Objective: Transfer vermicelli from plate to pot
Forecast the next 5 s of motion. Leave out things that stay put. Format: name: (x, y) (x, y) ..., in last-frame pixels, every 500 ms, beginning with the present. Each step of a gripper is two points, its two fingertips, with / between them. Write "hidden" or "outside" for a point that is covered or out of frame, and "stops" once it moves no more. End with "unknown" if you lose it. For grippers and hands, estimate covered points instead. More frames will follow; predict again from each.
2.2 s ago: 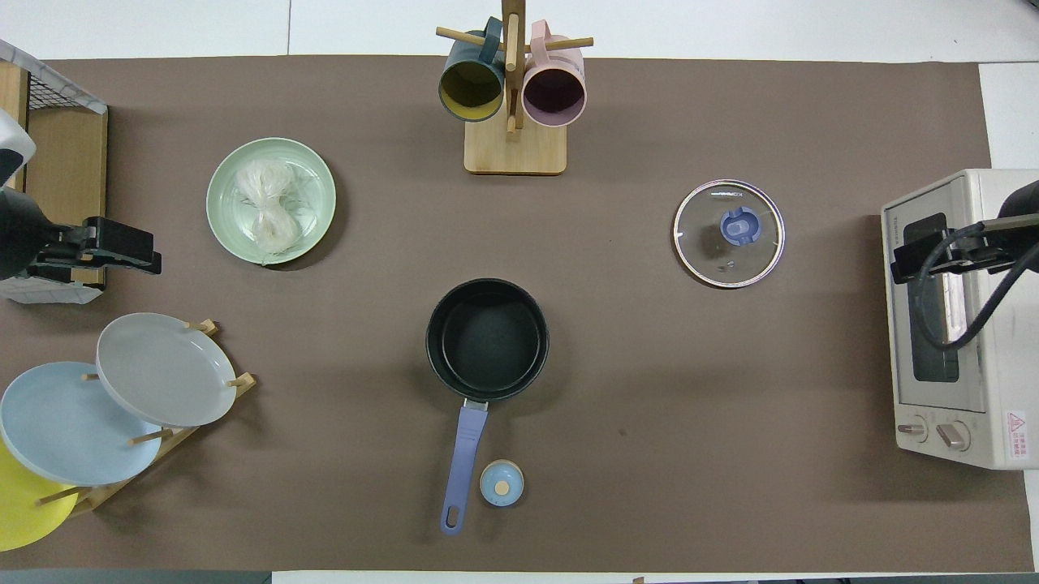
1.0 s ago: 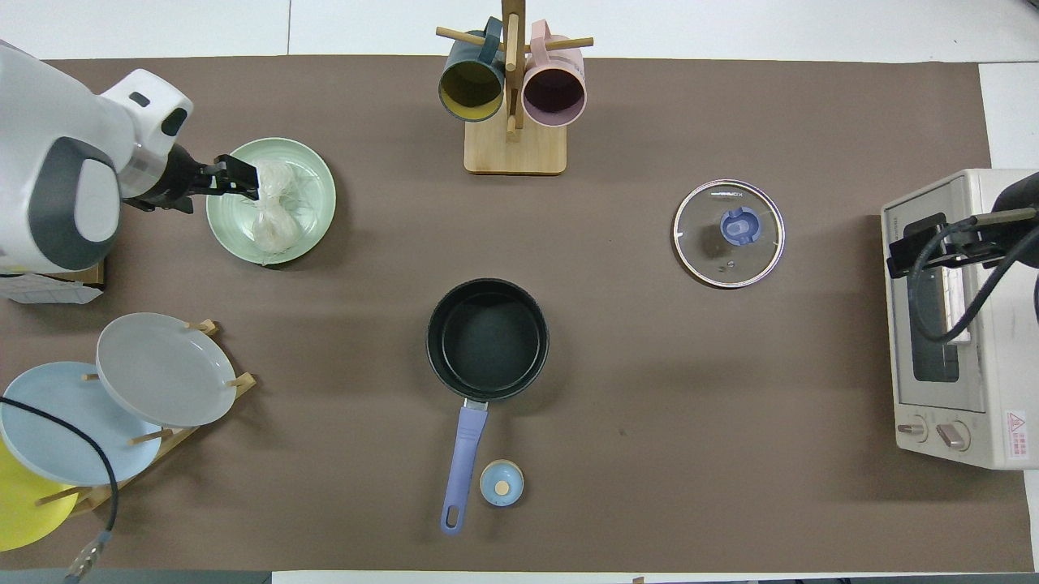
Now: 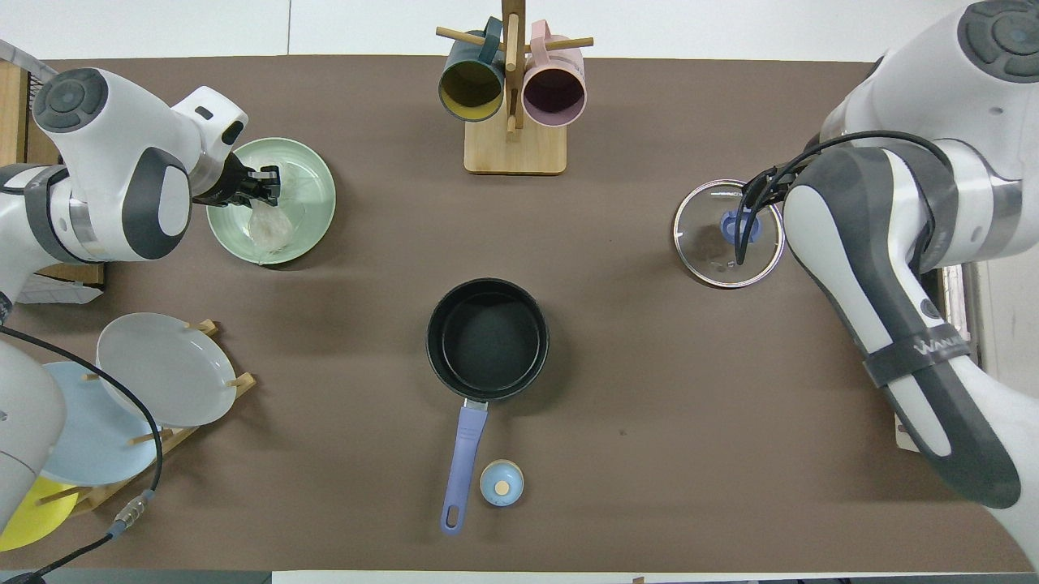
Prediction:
white vermicelli bundle: (270, 211) (354, 273) (438, 334) (486, 366) (490, 359) (488, 348) (484, 341) (484, 341) hidden hidden hidden
glass lid with blue knob: (729, 234) (729, 234) (729, 234) (729, 234) (729, 234) (728, 230) (697, 223) (655, 224) hidden hidden (487, 336)
robot's left gripper: (268, 195)/(252, 199) (260, 190)/(243, 195) (420, 294)/(401, 299) (486, 348)/(470, 352) (491, 331)/(476, 335) (467, 287)/(411, 302) (200, 243)/(114, 258) (192, 251)/(106, 263) (190, 272)/(103, 282) (162, 263)/(76, 272) (165, 264)/(78, 272)
robot's right gripper: (822, 188)/(755, 202) (778, 203)/(720, 217) (758, 217)/(704, 234) (758, 219)/(711, 237) (752, 222)/(718, 234) (753, 218)/(721, 230) (727, 206)/(693, 219) (606, 253)/(568, 261) (538, 304)/(500, 308) (521, 325)/(483, 328) (515, 338)/(478, 341)

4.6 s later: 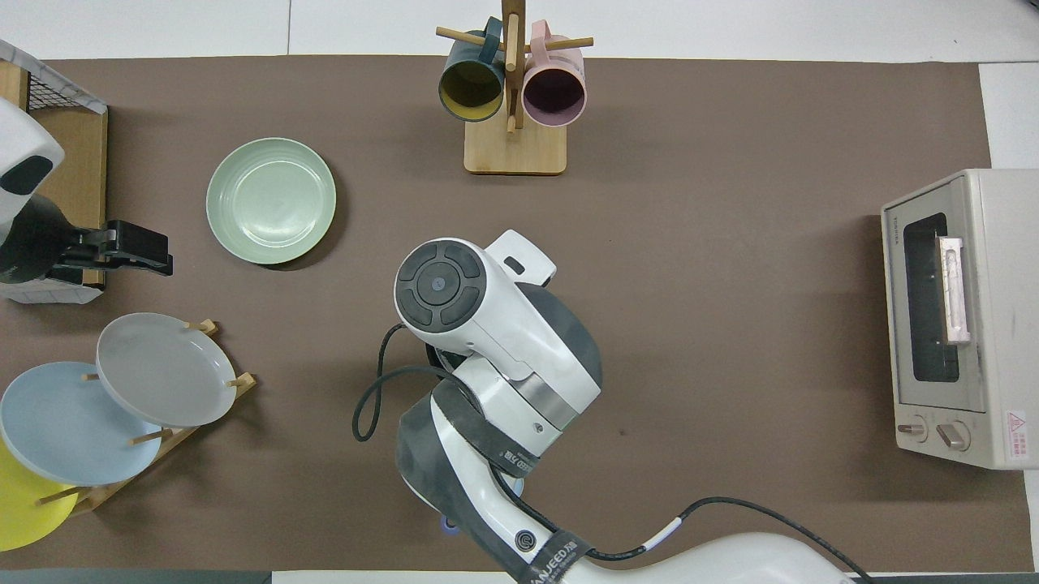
robot's right gripper: (521, 328)/(483, 331) (510, 342)/(473, 345) (509, 343)/(472, 346) (514, 339)/(477, 342) (516, 338)/(462, 343) (548, 299)/(483, 300) (602, 259)/(526, 256) (838, 224)/(748, 230) (945, 259)/(857, 271) (973, 268)/(887, 282) (982, 262)/(894, 276)

